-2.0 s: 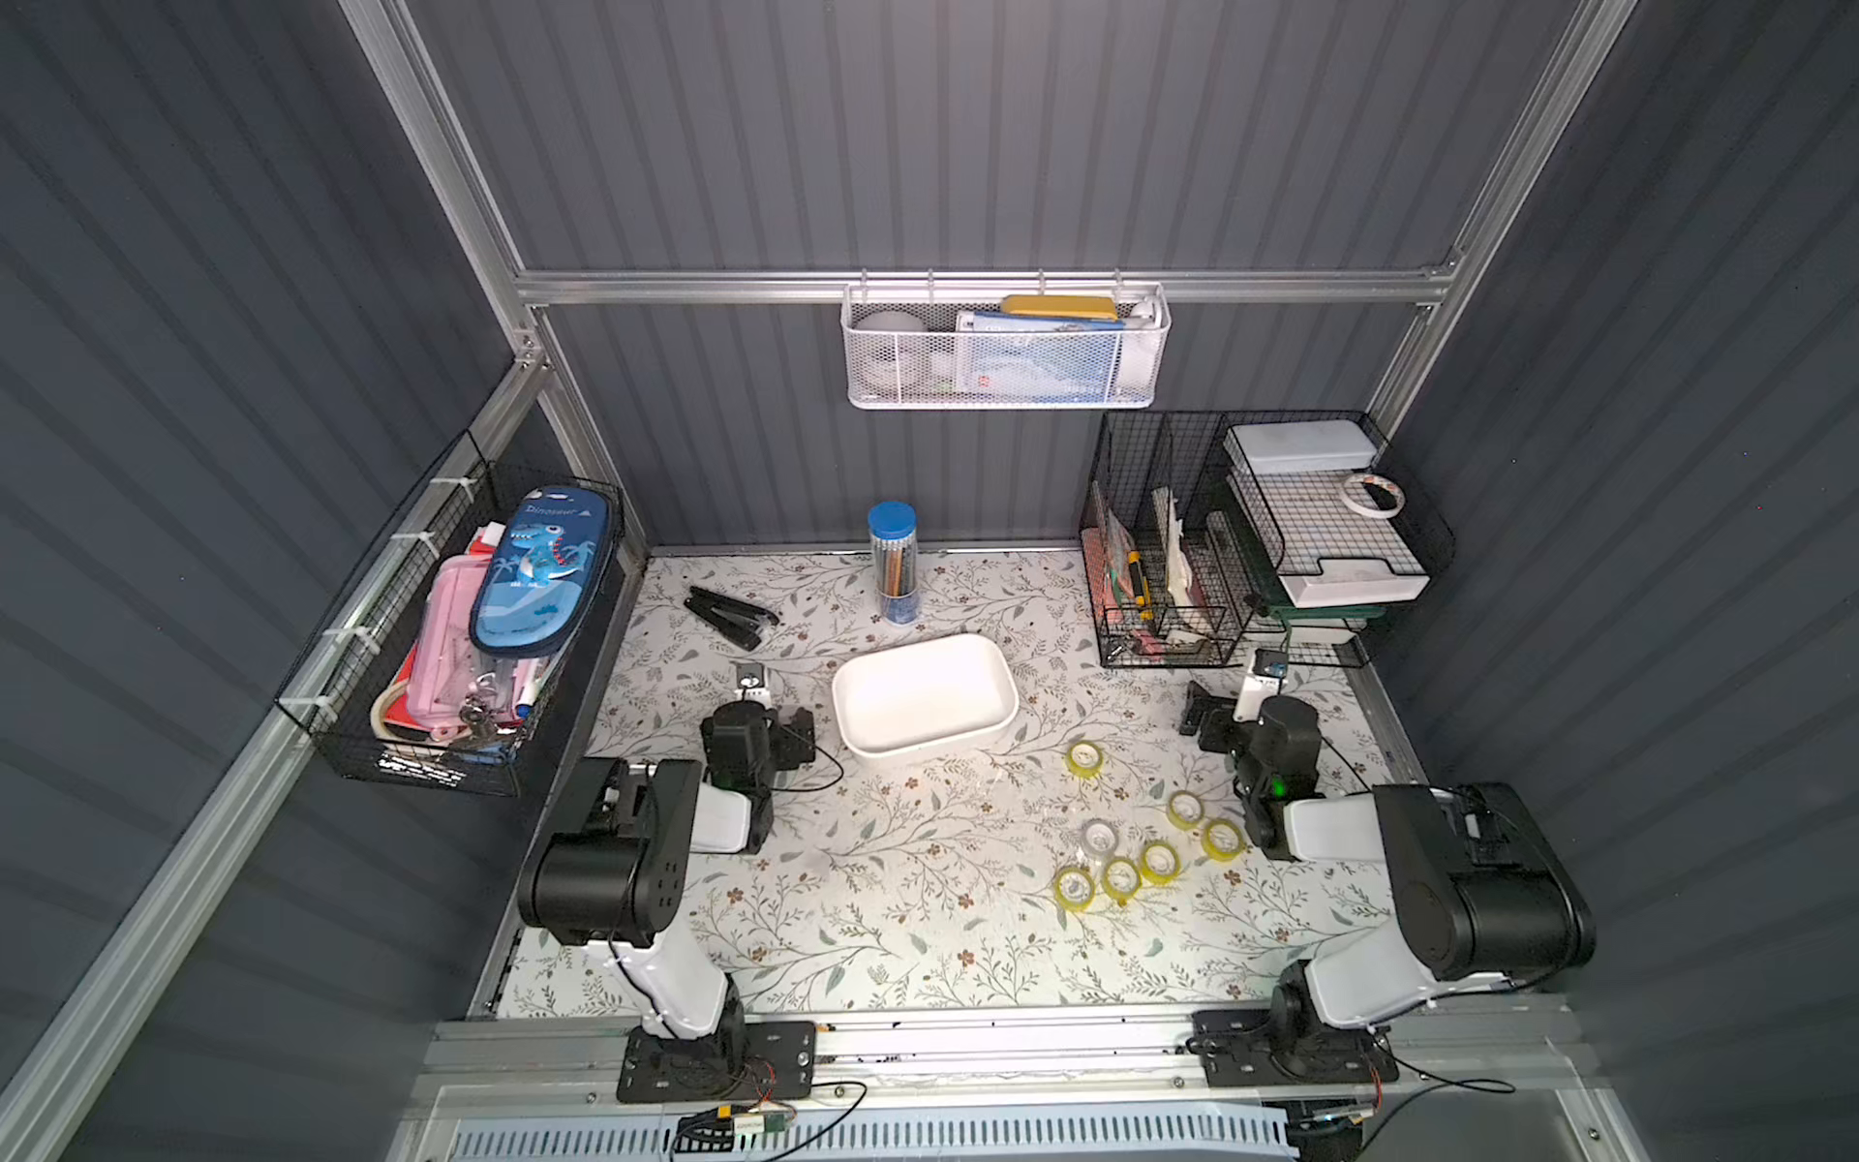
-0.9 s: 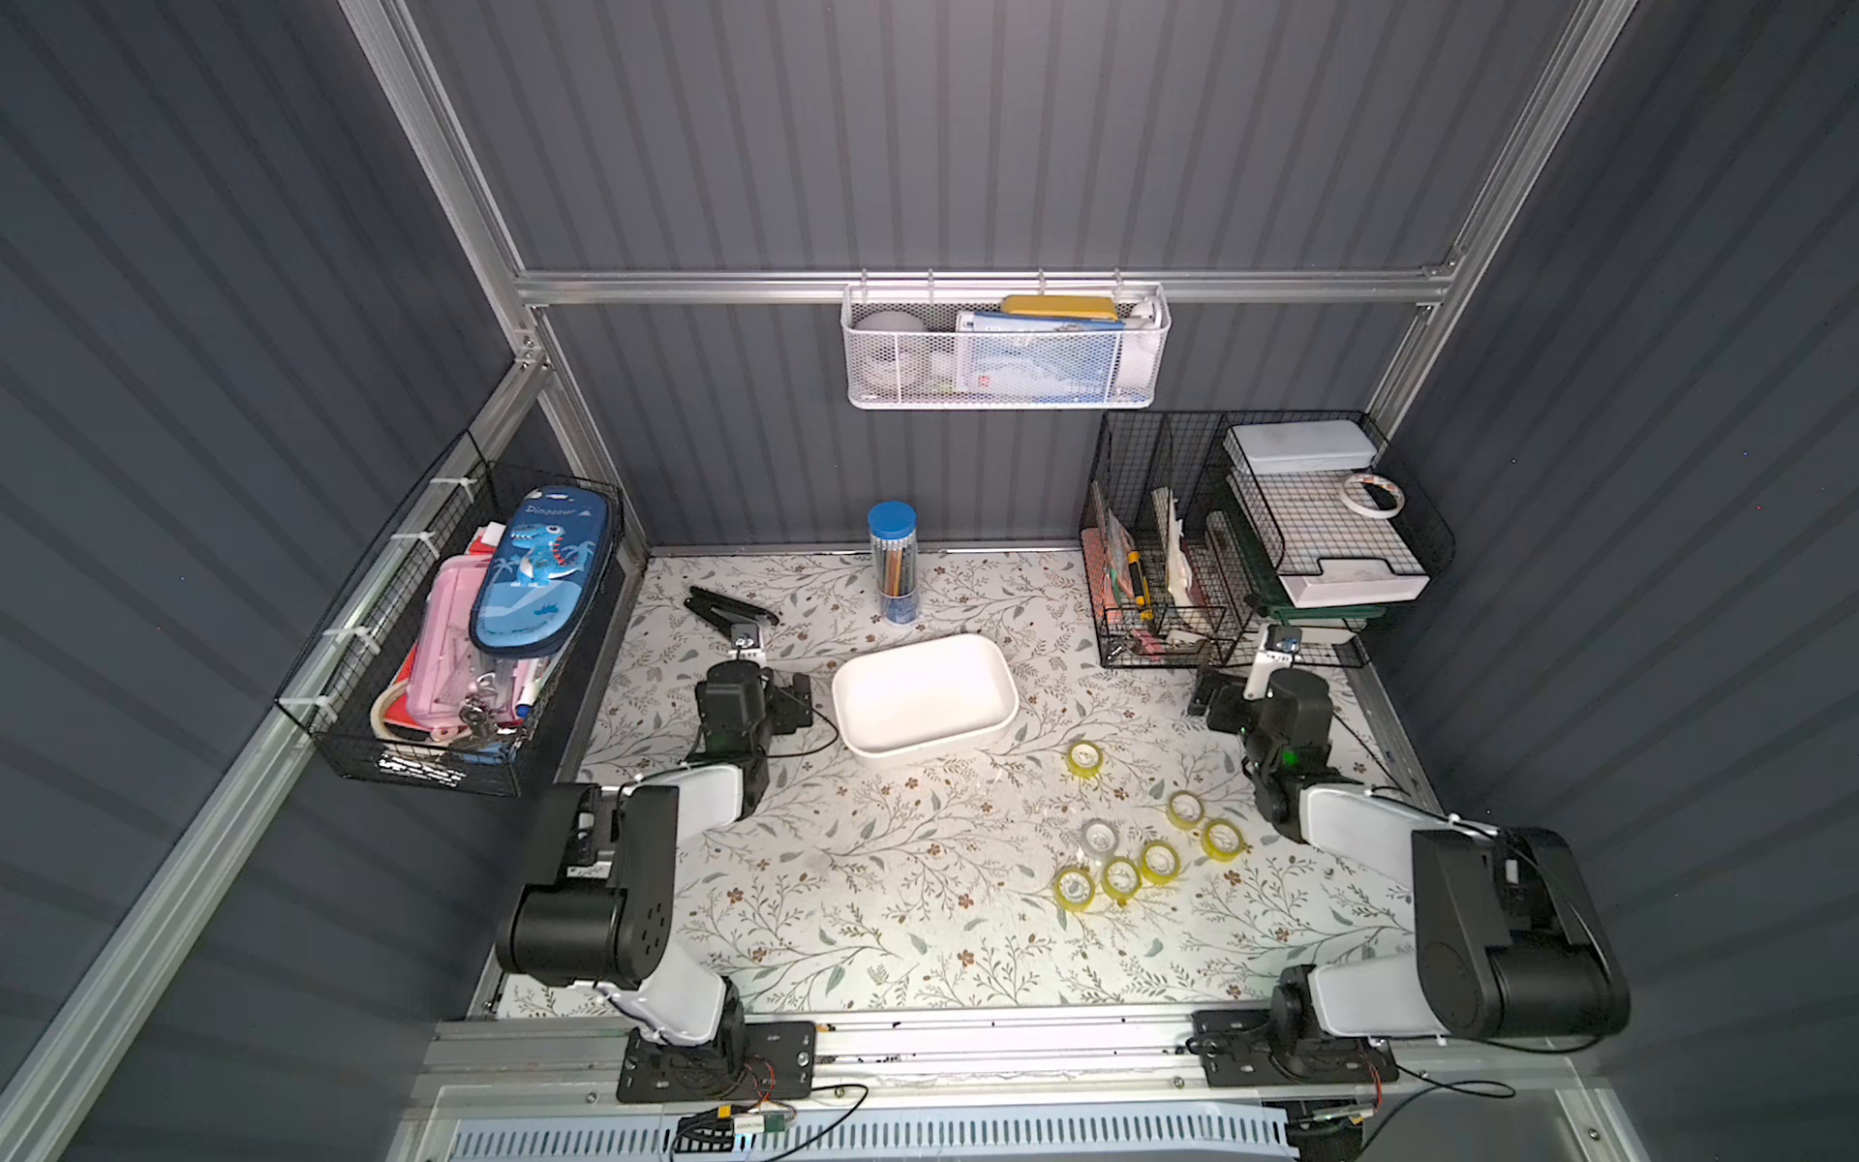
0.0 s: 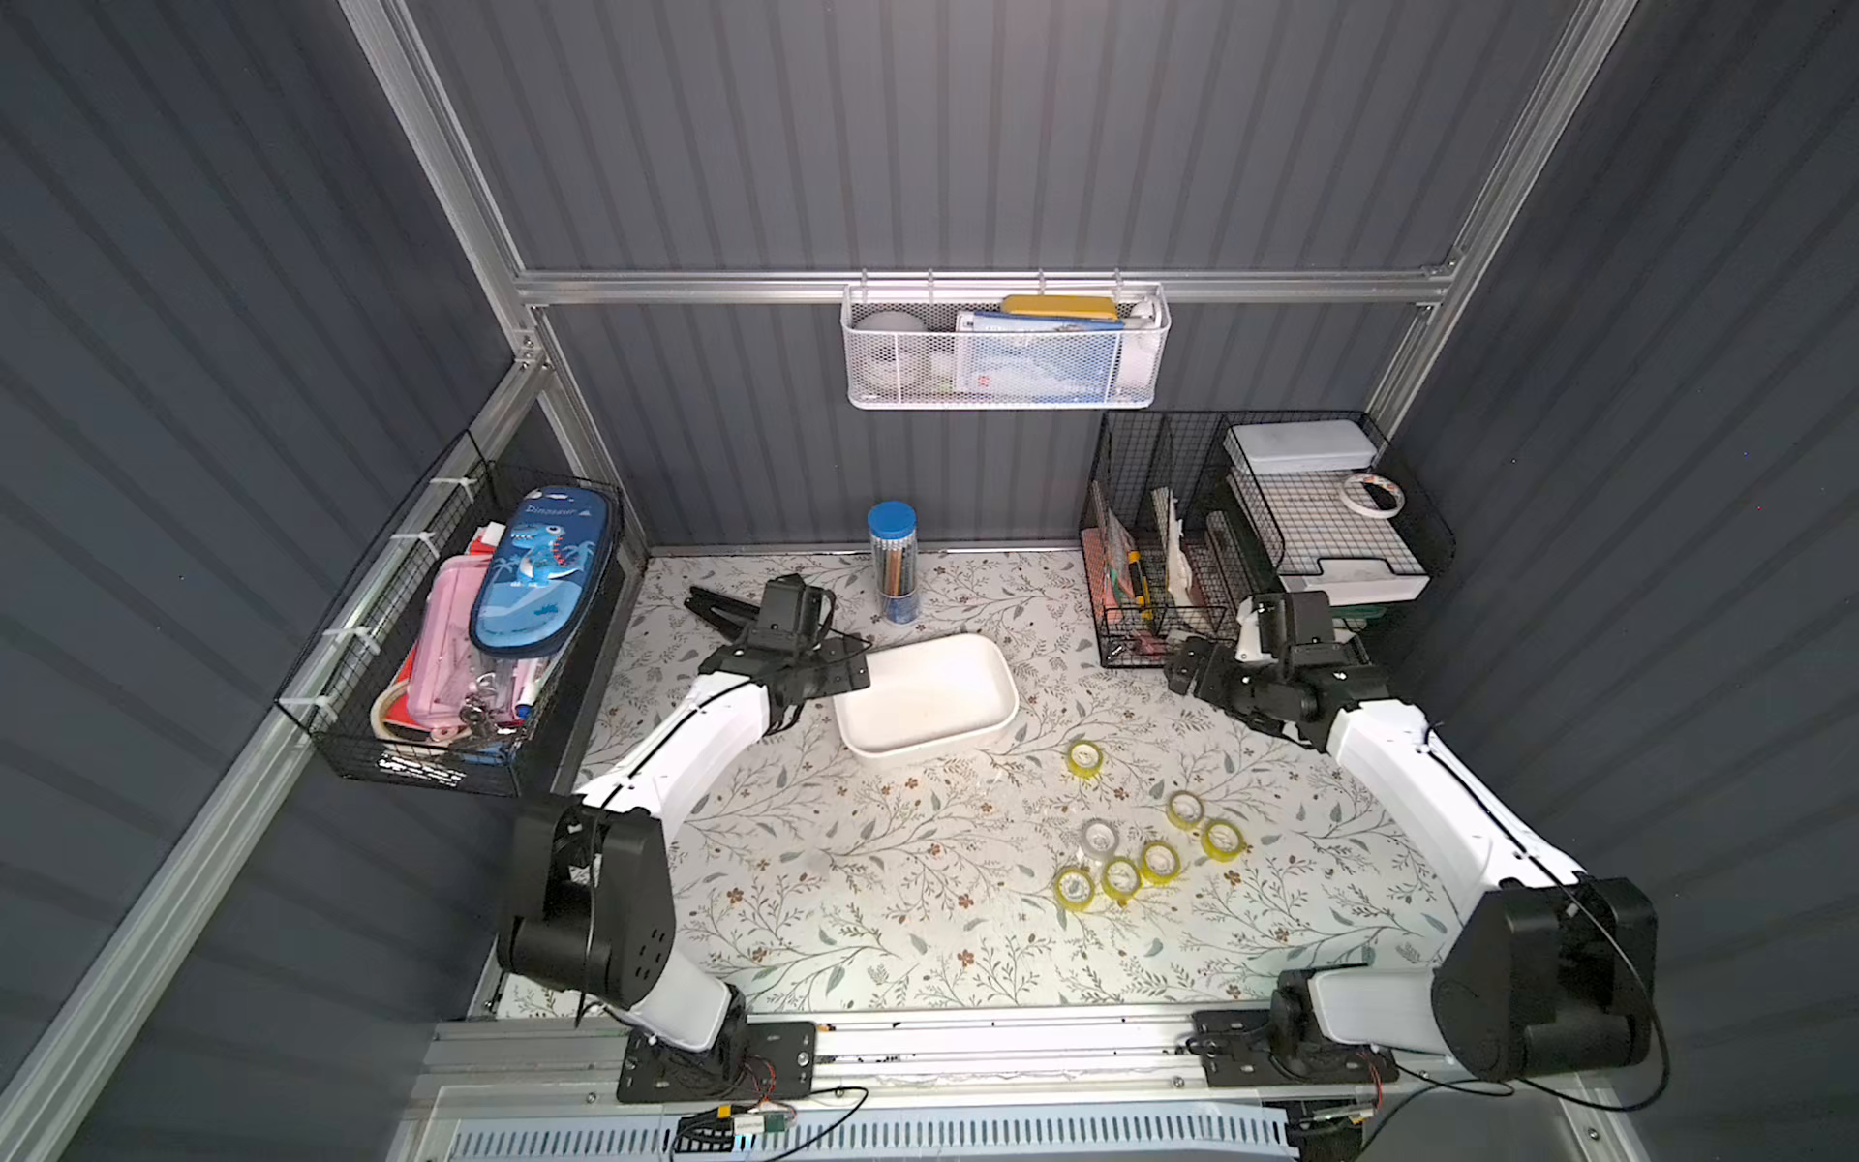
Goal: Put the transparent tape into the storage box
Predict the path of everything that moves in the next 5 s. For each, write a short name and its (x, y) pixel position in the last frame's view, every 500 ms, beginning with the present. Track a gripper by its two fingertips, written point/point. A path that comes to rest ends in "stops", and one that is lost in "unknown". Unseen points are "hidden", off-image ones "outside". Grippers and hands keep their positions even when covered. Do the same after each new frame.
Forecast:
white storage box: (924, 697) (921, 697) (903, 703) (927, 797) (935, 808) stops
yellow-core tape roll: (1083, 758) (1083, 758) (1083, 758) (1083, 758) (1083, 758) (1083, 758) (1083, 759) (1077, 760) (1065, 749) (1003, 751) (990, 799)
left gripper: (866, 688)/(863, 657) (840, 738)/(857, 723) (816, 755)/(837, 741) (834, 832)/(857, 821) (842, 829)/(866, 817) (851, 825)/(874, 813) (869, 773)/(880, 744) stops
right gripper: (1171, 688)/(1179, 657) (1147, 715)/(1156, 683) (1147, 723)/(1159, 691) (1141, 743)/(1152, 711) (1130, 751)/(1139, 719) (1118, 758)/(1127, 726) (1088, 754)/(1093, 731) (1083, 762)/(1080, 740) (1072, 752)/(1065, 732) (1016, 759)/(1001, 737) (996, 805)/(979, 784)

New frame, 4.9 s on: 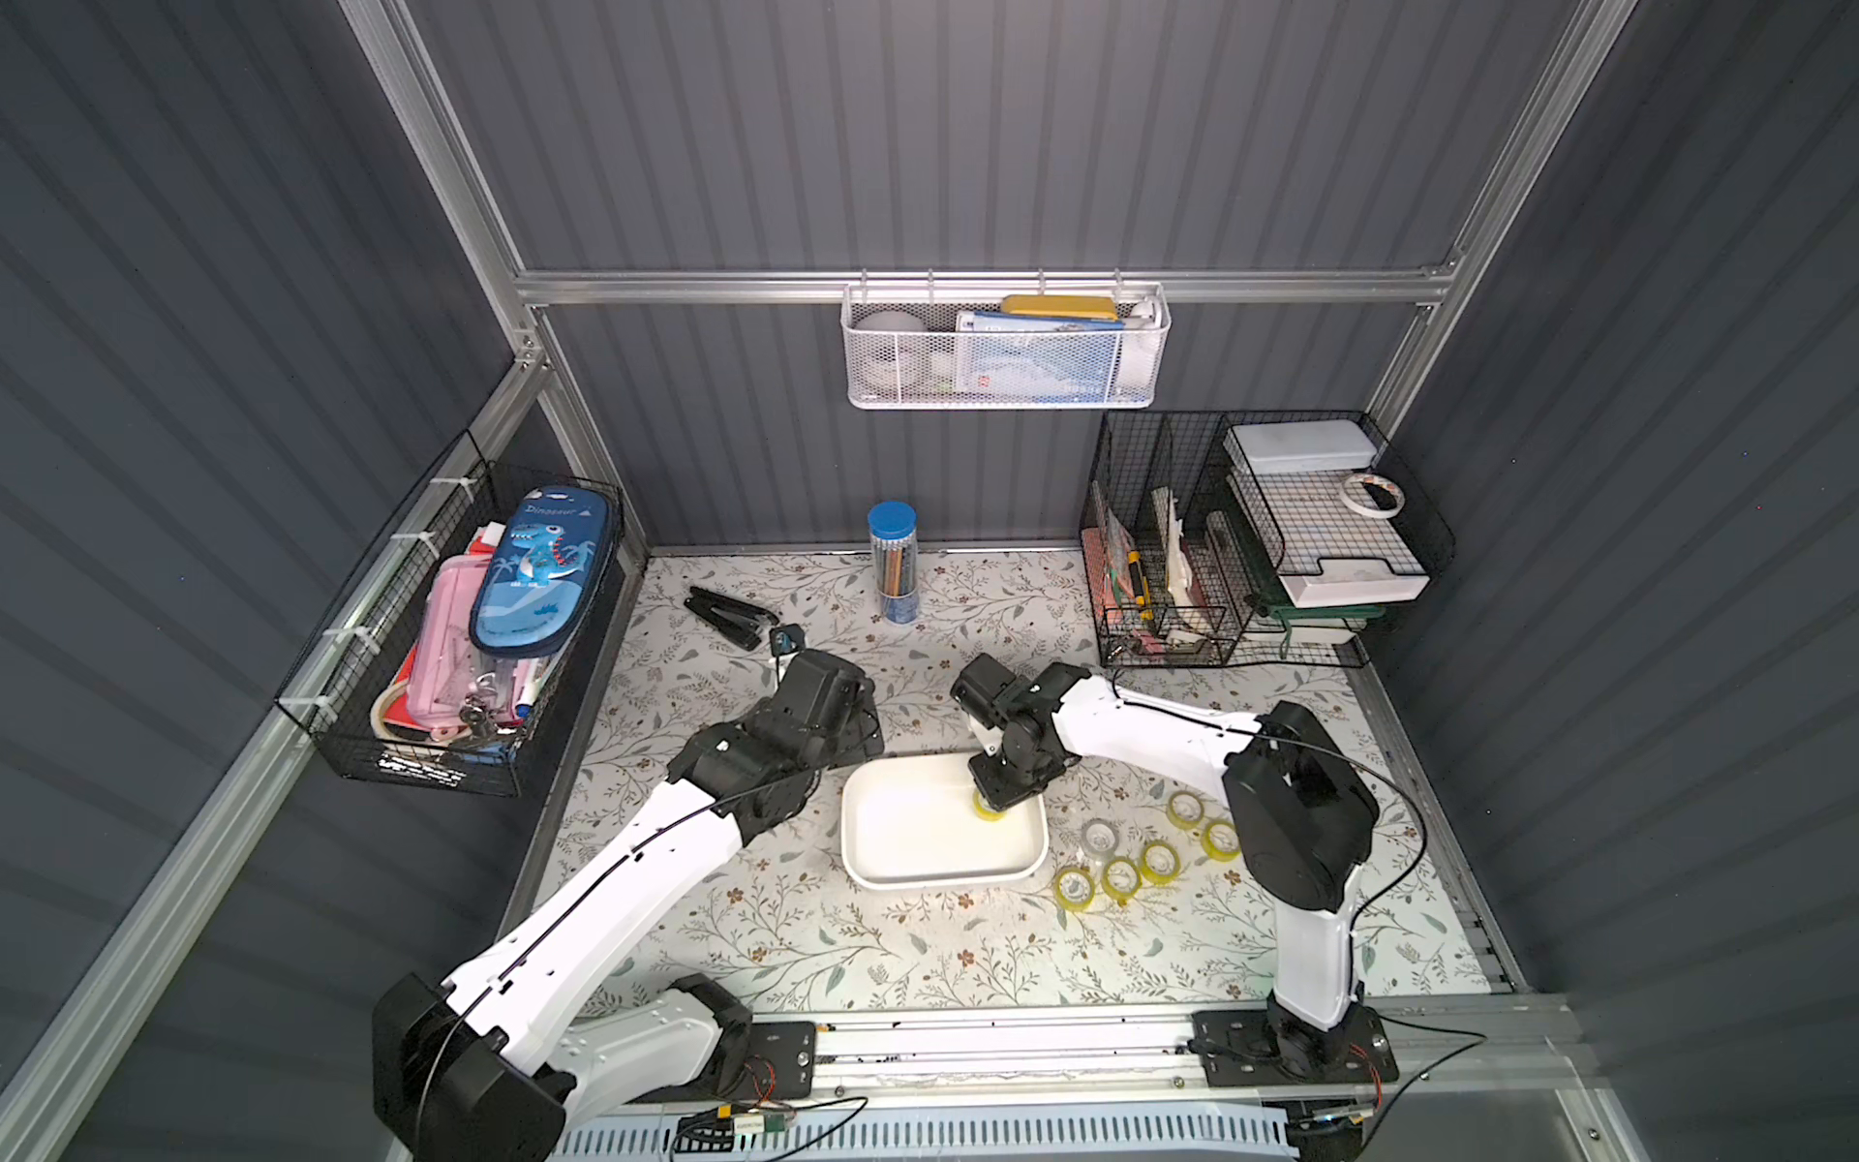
yellow-core tape roll: (1223, 840) (1223, 840) (1223, 840) (1223, 840) (1223, 840) (1223, 840) (1220, 840) (1215, 840) (1139, 734) (990, 753) (945, 796)
left gripper: (869, 761)/(880, 735) (869, 761)/(880, 735) (871, 761)/(883, 735) (889, 755)/(900, 726) (918, 747)/(929, 718) (931, 742)/(943, 713) (932, 741)/(946, 712) (932, 741)/(947, 712) (922, 733)/(937, 702) (896, 743)/(909, 713) (886, 752)/(901, 723)
right gripper: (996, 805)/(979, 784) (996, 805)/(979, 784) (996, 805)/(973, 781) (1114, 770)/(1101, 742) (1198, 810)/(1187, 785) (1226, 837)/(1214, 813) (1229, 844)/(1215, 823) (1224, 843)/(1209, 823) (1147, 744)/(1135, 721) (998, 762)/(982, 741) (950, 802)/(930, 782)

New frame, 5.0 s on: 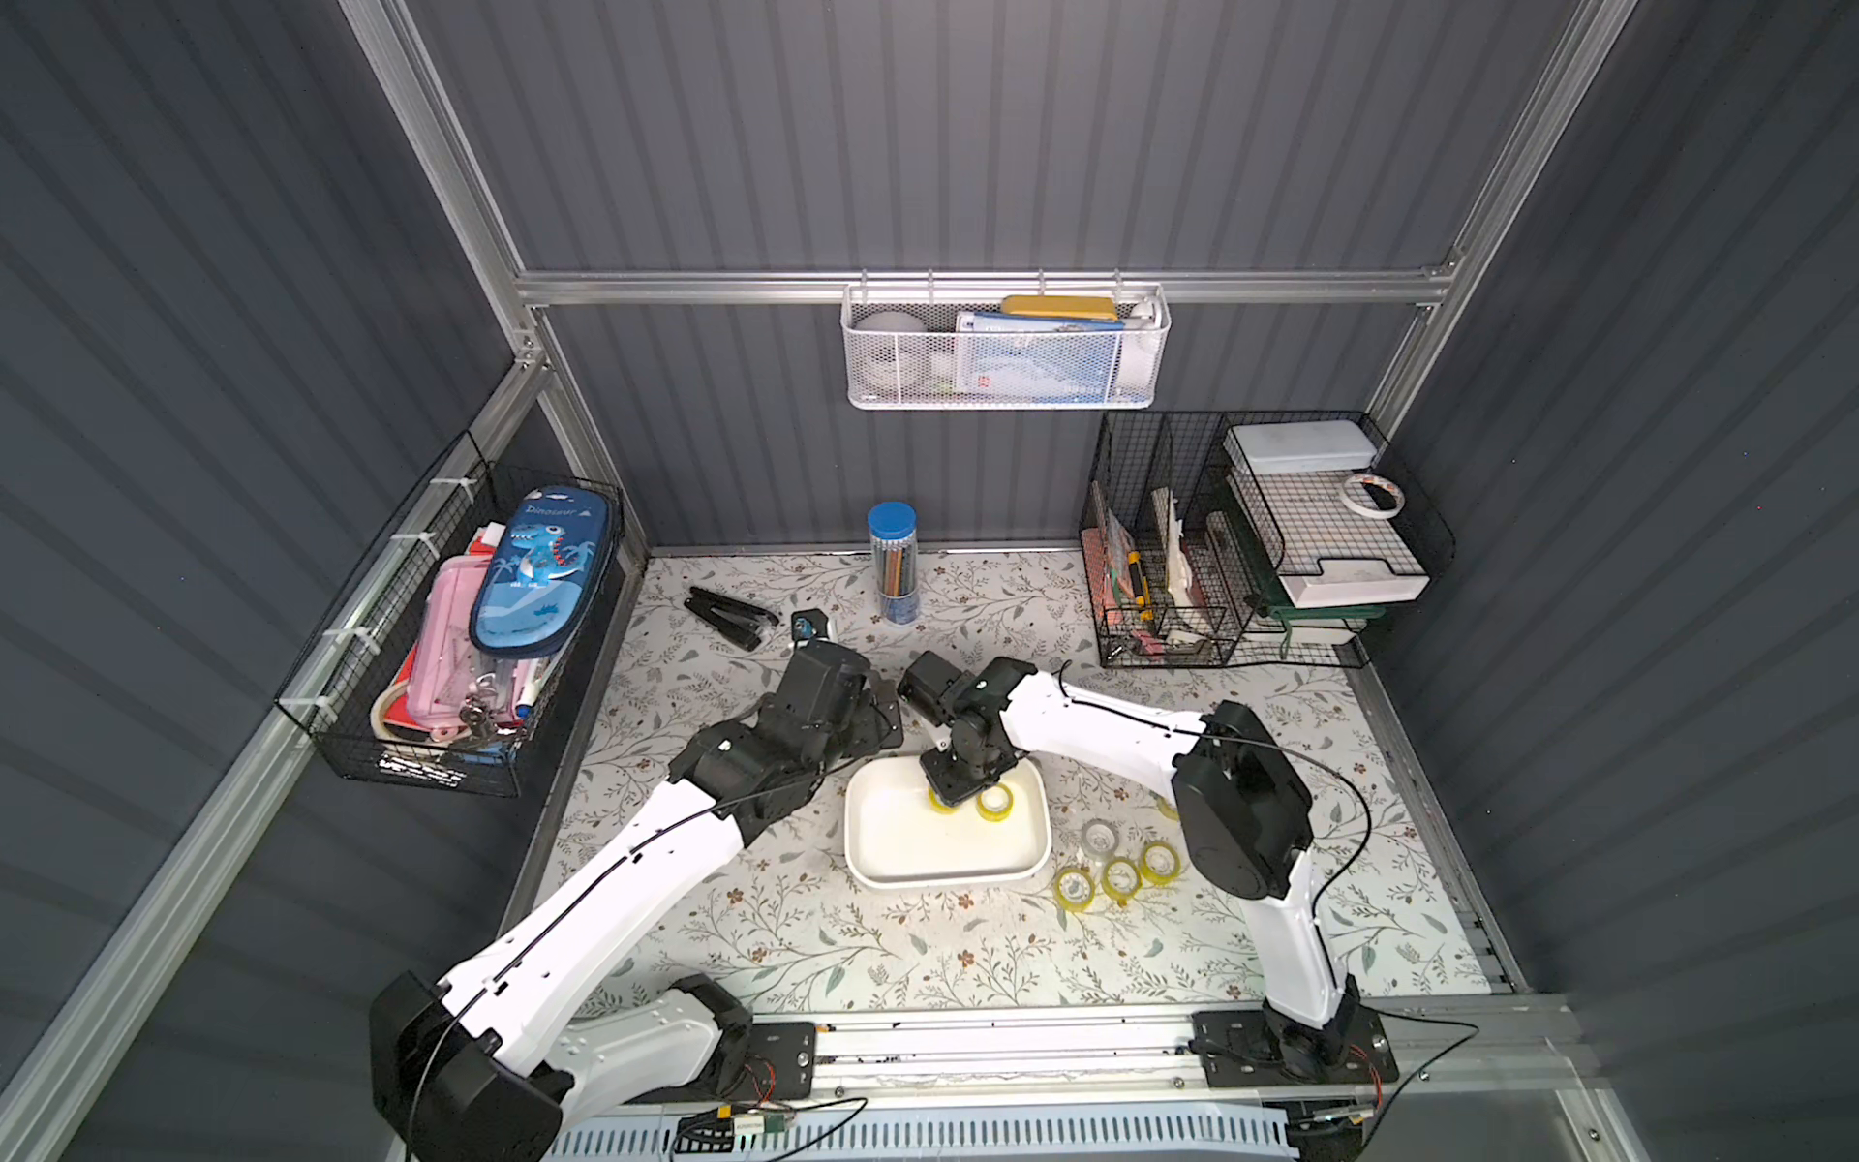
left gripper: (886, 752)/(900, 723) (890, 752)/(902, 723) (892, 752)/(903, 723) (895, 749)/(907, 720) (984, 741)/(1000, 709) (1085, 802)/(1109, 774) (1142, 863)/(1171, 840) (1142, 877)/(1171, 857) (1147, 866)/(1173, 848) (1127, 845)/(1150, 828) (1002, 802)/(1025, 793)
right gripper: (950, 802)/(929, 781) (955, 806)/(935, 785) (959, 807)/(935, 784) (968, 797)/(943, 771) (1111, 766)/(1096, 740) (1196, 759)/(1184, 735) (1222, 757)/(1212, 732) (1229, 752)/(1220, 729) (1235, 755)/(1226, 729) (1232, 755)/(1223, 729) (1197, 784)/(1191, 758)

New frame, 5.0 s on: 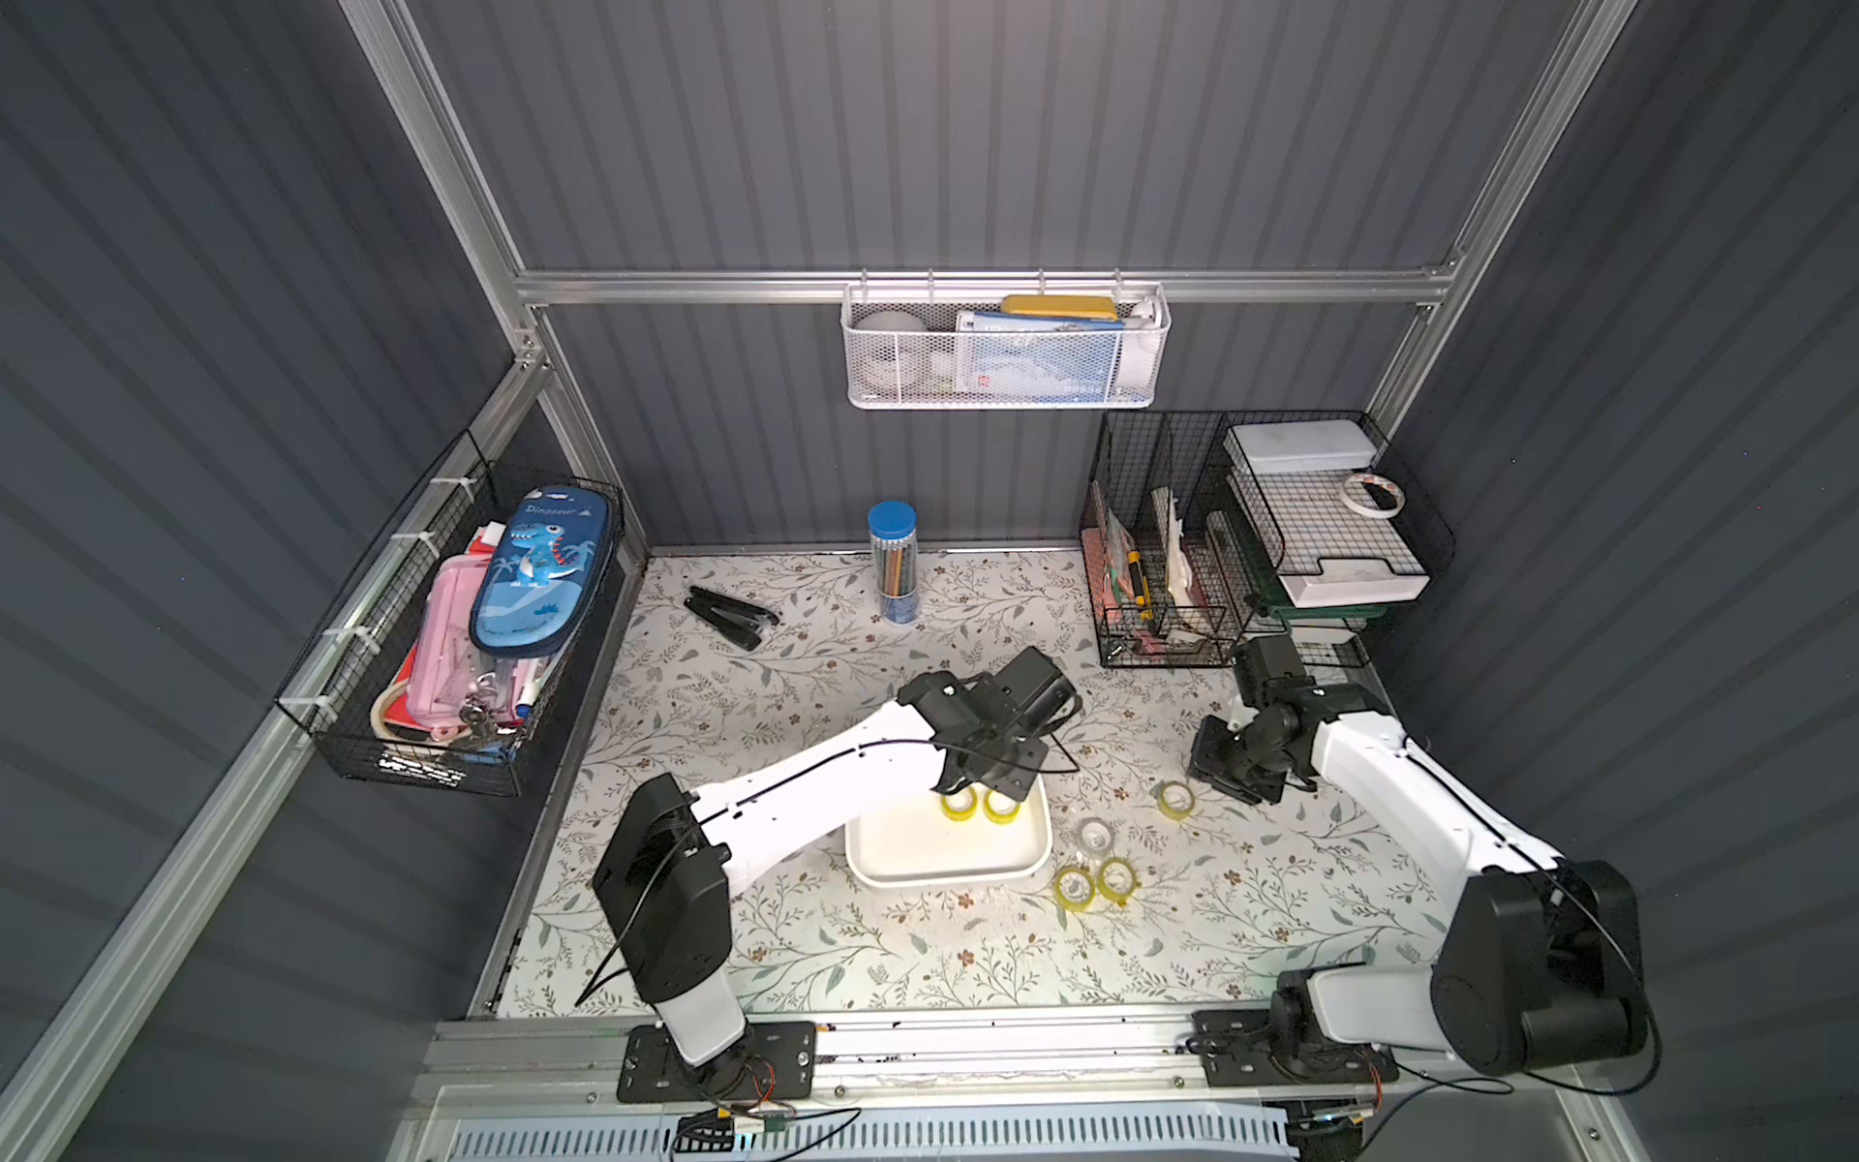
yellow-core tape roll: (1173, 799) (1173, 799) (1173, 799) (1173, 799) (1173, 799) (1173, 799) (1173, 799) (1171, 797) (1114, 742) (998, 746) (900, 807)
left gripper: (1002, 802)/(1025, 793) (936, 814)/(961, 808) (909, 817)/(935, 813) (906, 819)/(936, 813) (903, 810)/(938, 805) (903, 787)/(938, 784) (908, 758)/(936, 746) (902, 755)/(928, 740) (873, 749)/(894, 727) (844, 752)/(858, 724) (828, 755)/(839, 726)
right gripper: (1197, 784)/(1191, 758) (1188, 793)/(1181, 767) (1185, 796)/(1176, 770) (1185, 796)/(1173, 770) (1185, 797)/(1174, 771) (1185, 799)/(1176, 773) (1180, 804)/(1169, 780) (1177, 802)/(1163, 781) (1120, 751)/(1108, 729) (1005, 758)/(990, 734) (909, 817)/(887, 794)

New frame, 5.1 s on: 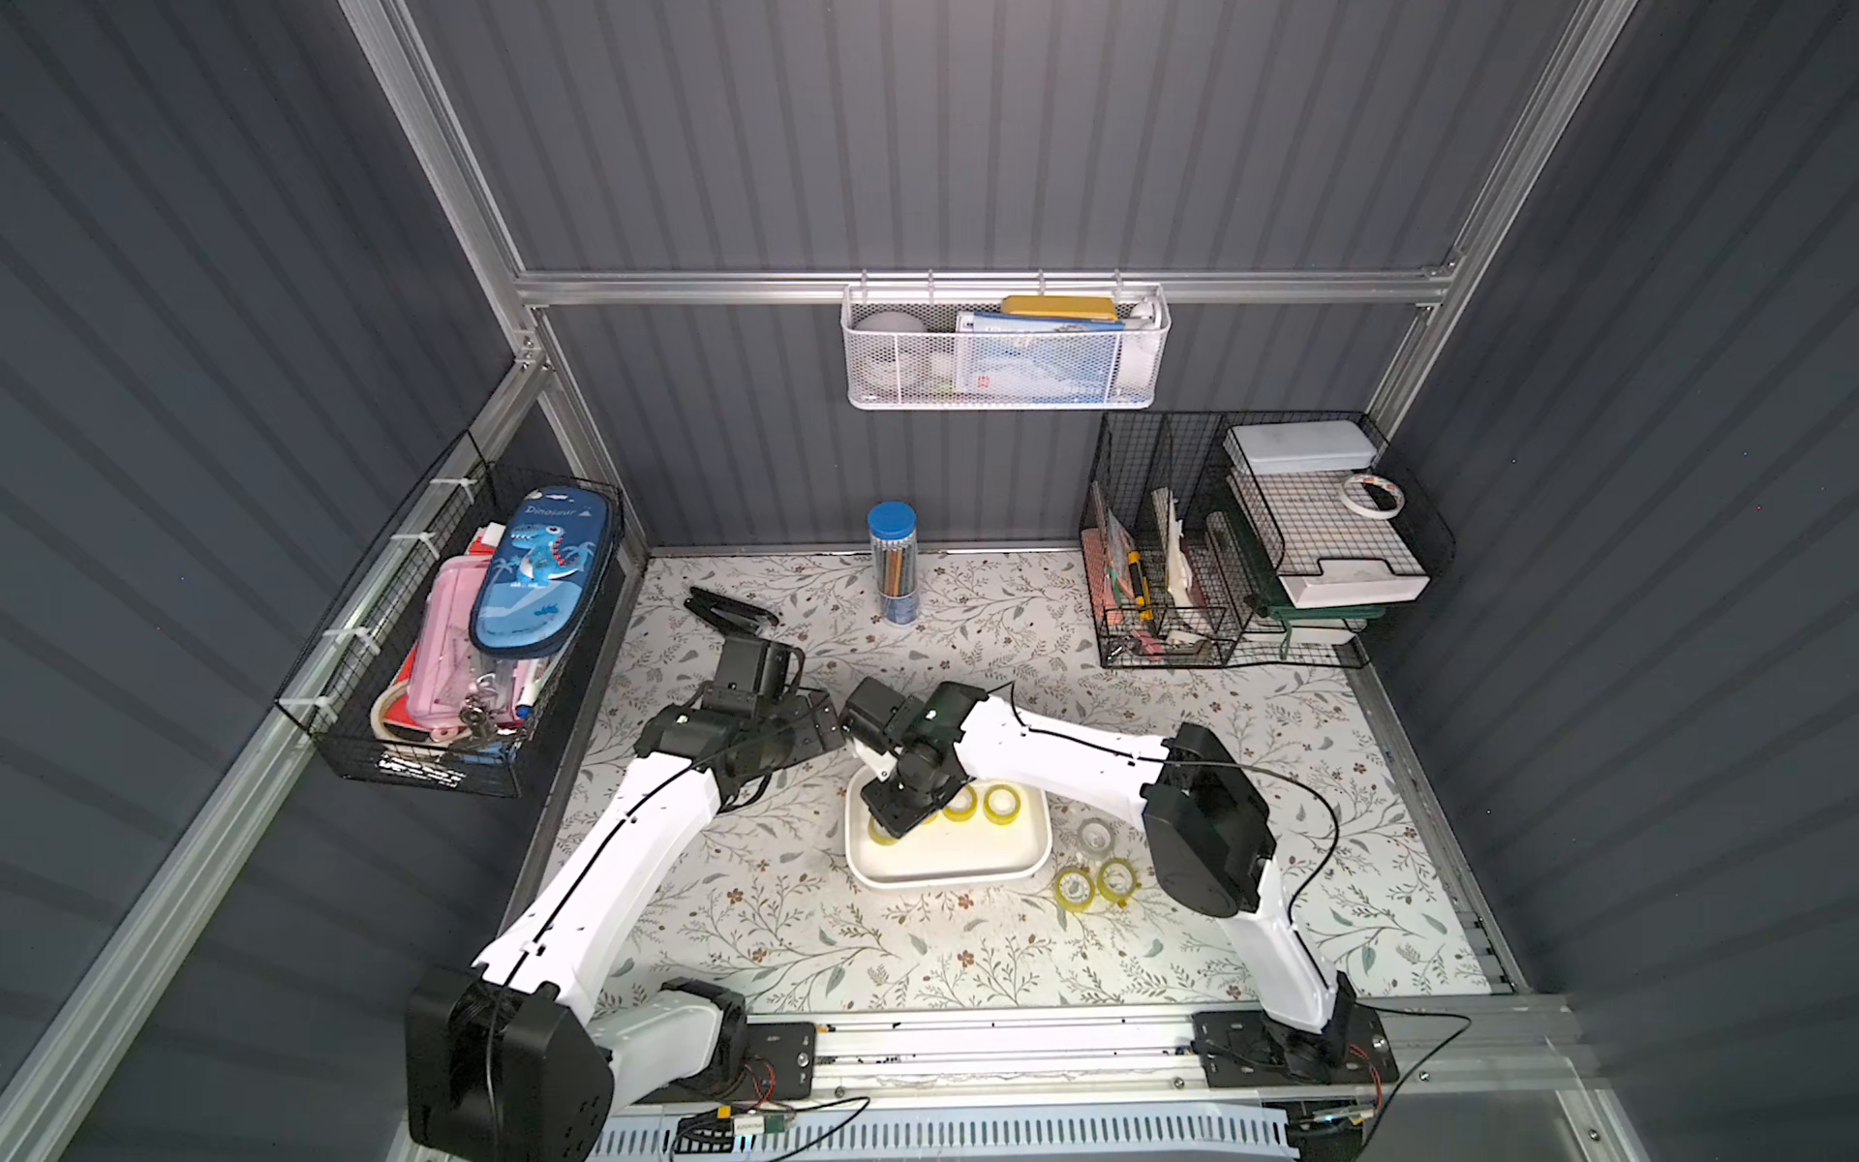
left gripper: (825, 755)/(837, 726) (825, 755)/(837, 726) (825, 755)/(837, 726) (825, 755)/(837, 726) (828, 750)/(839, 721) (885, 724)/(892, 687) (1073, 777)/(1100, 748) (1094, 840)/(1124, 816) (1083, 843)/(1118, 820) stops
right gripper: (892, 834)/(869, 810) (889, 822)/(869, 799) (886, 816)/(866, 793) (888, 816)/(862, 790) (892, 802)/(866, 775) (1025, 723)/(1011, 694) (1183, 764)/(1175, 735) (1200, 805)/(1191, 776) stops

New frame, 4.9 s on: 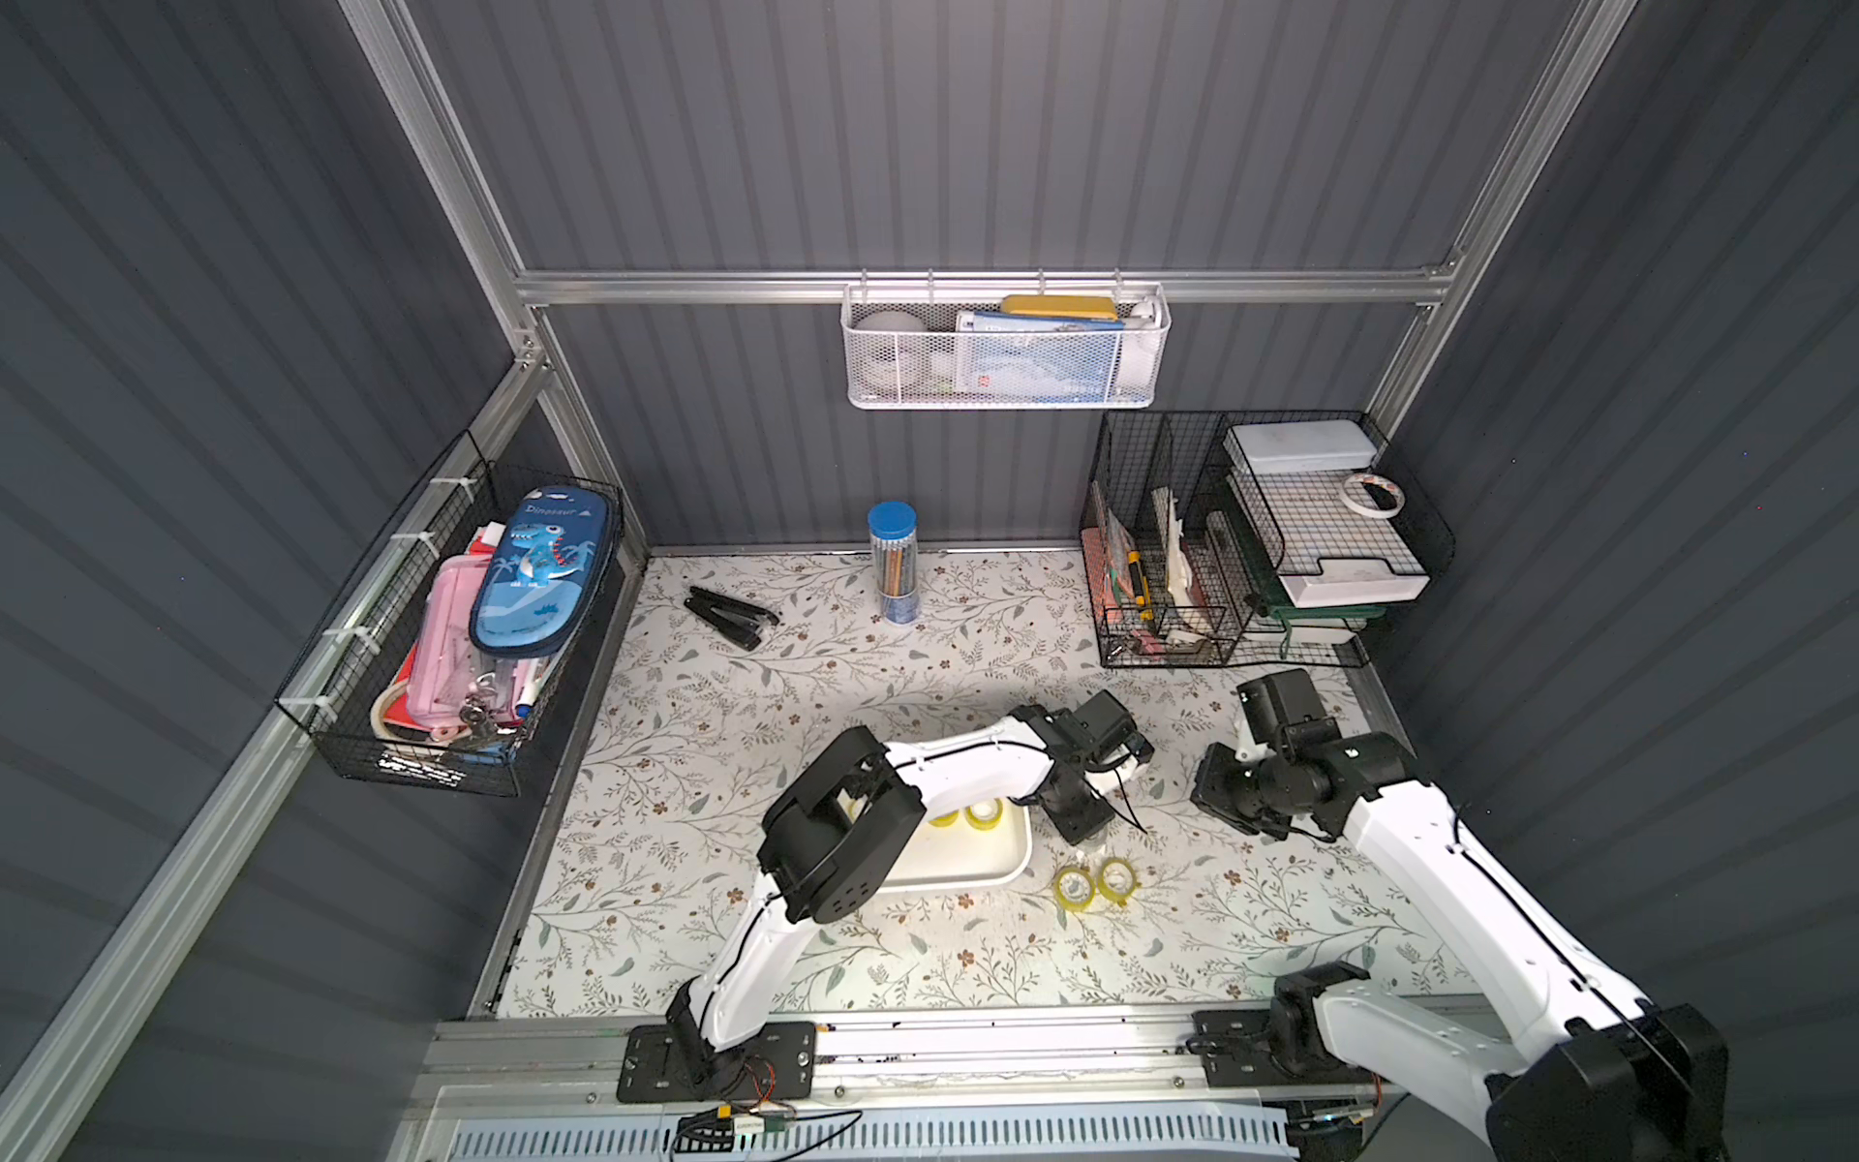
clear white-core tape roll: (1092, 837) (1089, 834) hidden hidden hidden hidden hidden (979, 848) stops
left gripper: (1078, 842)/(1110, 822) (1078, 842)/(1107, 822) (992, 827)/(1020, 813) (944, 834)/(970, 825) (949, 859)/(977, 853) (961, 866)/(992, 862) (961, 866)/(996, 860) (959, 822)/(994, 816) (959, 799)/(993, 790) stops
right gripper: (1203, 813)/(1194, 784) (1203, 813)/(1194, 784) (1178, 825)/(1169, 796) (1162, 833)/(1152, 804) (1158, 837)/(1147, 808) (1156, 837)/(1147, 808) (1154, 837)/(1143, 808) (1132, 853)/(1121, 824) (1124, 874)/(1110, 848) (1124, 877)/(1110, 854) (1121, 895)/(1107, 871)

